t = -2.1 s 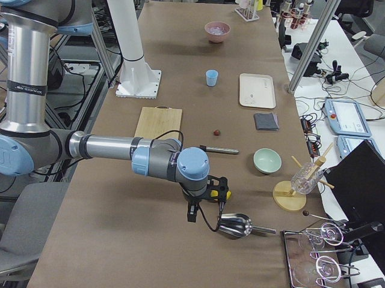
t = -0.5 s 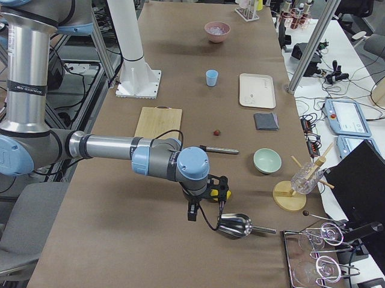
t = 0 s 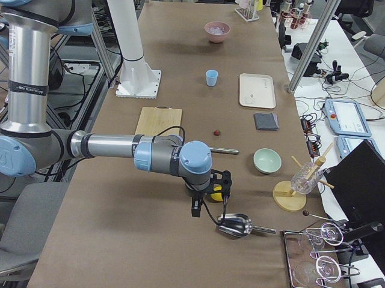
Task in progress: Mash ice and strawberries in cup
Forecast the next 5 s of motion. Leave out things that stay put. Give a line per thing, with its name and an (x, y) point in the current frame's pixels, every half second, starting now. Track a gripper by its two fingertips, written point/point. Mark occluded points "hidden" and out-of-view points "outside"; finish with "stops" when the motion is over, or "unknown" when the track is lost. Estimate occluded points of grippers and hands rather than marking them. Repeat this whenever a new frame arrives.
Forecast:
robot's left gripper: outside outside outside outside outside outside outside (224, 2)/(222, 7) (222, 14)/(220, 20) (221, 21)/(220, 27) (220, 27)/(219, 32)

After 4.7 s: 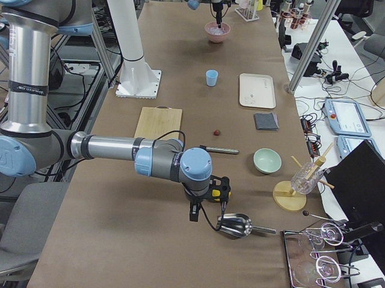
clear ice cube: (215, 32) (215, 32) (215, 32) (215, 32) (215, 32) (215, 32) (215, 32) (216, 30) (220, 26) (224, 20) (221, 38)
robot's left gripper: (221, 24)/(220, 30) (220, 27)/(218, 33) (218, 27)/(216, 33) (216, 28)/(215, 34) (216, 28)/(215, 34) (216, 30)/(215, 35) (216, 32)/(215, 35) (217, 31)/(216, 33) (220, 25)/(219, 27) (225, 19)/(224, 21) (226, 35)/(226, 36)

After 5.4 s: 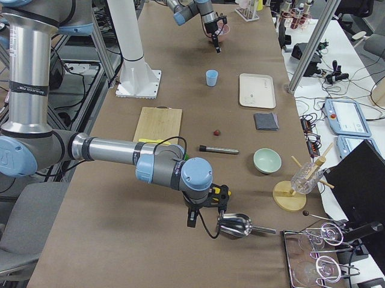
clear ice cube: (218, 52) (215, 61) (212, 70) hidden hidden hidden hidden hidden hidden hidden hidden
robot's left gripper: (218, 53)/(219, 55) (211, 68)/(211, 70) (212, 71)/(212, 73) (212, 70)/(212, 73) (216, 57)/(215, 63) (222, 34)/(220, 41) (219, 22)/(218, 29) (214, 20)/(213, 26) (215, 24)/(215, 29) (214, 26)/(214, 32) (212, 28)/(212, 34)
robot's right gripper: (196, 197)/(193, 221) (196, 198)/(193, 221) (196, 199)/(192, 222) (196, 200)/(192, 223) (200, 198)/(196, 221) (202, 197)/(199, 221) stops

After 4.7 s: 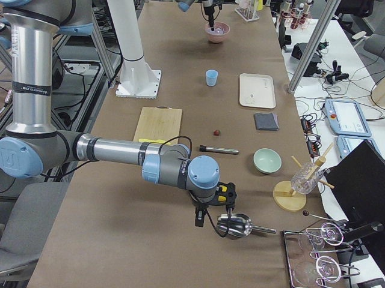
clear ice cube: (212, 31) (212, 31) (212, 31) (212, 31) (212, 29) (222, 26) (234, 23) (226, 41) (217, 61) (213, 71) hidden
robot's left gripper: (213, 27)/(213, 33) (212, 28)/(212, 34) (212, 29)/(211, 34) (211, 32)/(211, 34) (211, 30)/(211, 32) (220, 20)/(220, 21) (234, 23)/(234, 24) (227, 46)/(228, 47) (217, 64)/(217, 66) (212, 73)/(212, 75) (211, 72)/(211, 76)

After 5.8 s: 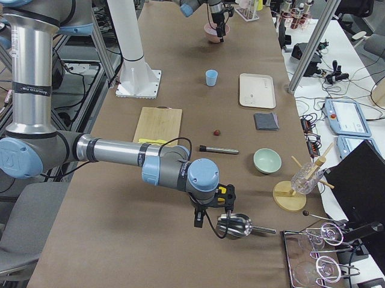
clear ice cube: hidden hidden (219, 31) (219, 31) (219, 31) (219, 31) (219, 31) (219, 31) (219, 31) (222, 26) (225, 20)
robot's left gripper: (224, 37)/(222, 43) (225, 20)/(220, 26) (224, 24)/(218, 29) (221, 26)/(216, 31) (220, 27)/(216, 32) (220, 29)/(216, 33) (221, 30)/(217, 34) (221, 30)/(217, 34) (220, 31)/(217, 34) (219, 32)/(218, 33) (223, 23)/(221, 24)

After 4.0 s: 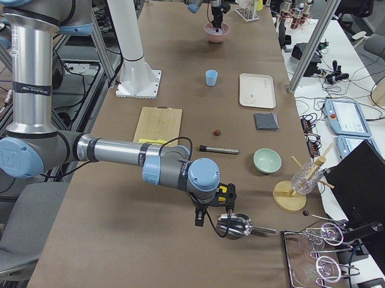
clear ice cube: (219, 31) (222, 26) (225, 21) (230, 24) (223, 45) (216, 65) hidden hidden hidden hidden hidden
robot's left gripper: (220, 31)/(217, 34) (219, 32)/(218, 33) (222, 23)/(221, 24) (233, 22)/(233, 23) (228, 50)/(227, 51) (216, 68)/(215, 68) (212, 72)/(211, 73) (213, 69)/(211, 73) (225, 50)/(223, 55) (233, 18)/(230, 23) (231, 13)/(229, 19)
robot's right gripper: (203, 196)/(200, 219) (204, 195)/(201, 219) (204, 195)/(202, 218) (206, 194)/(204, 217) (207, 193)/(206, 216) (208, 192)/(206, 216) (208, 192)/(206, 216) (211, 191)/(209, 215) (223, 181)/(224, 204) (229, 145)/(233, 164) (226, 118)/(230, 132)

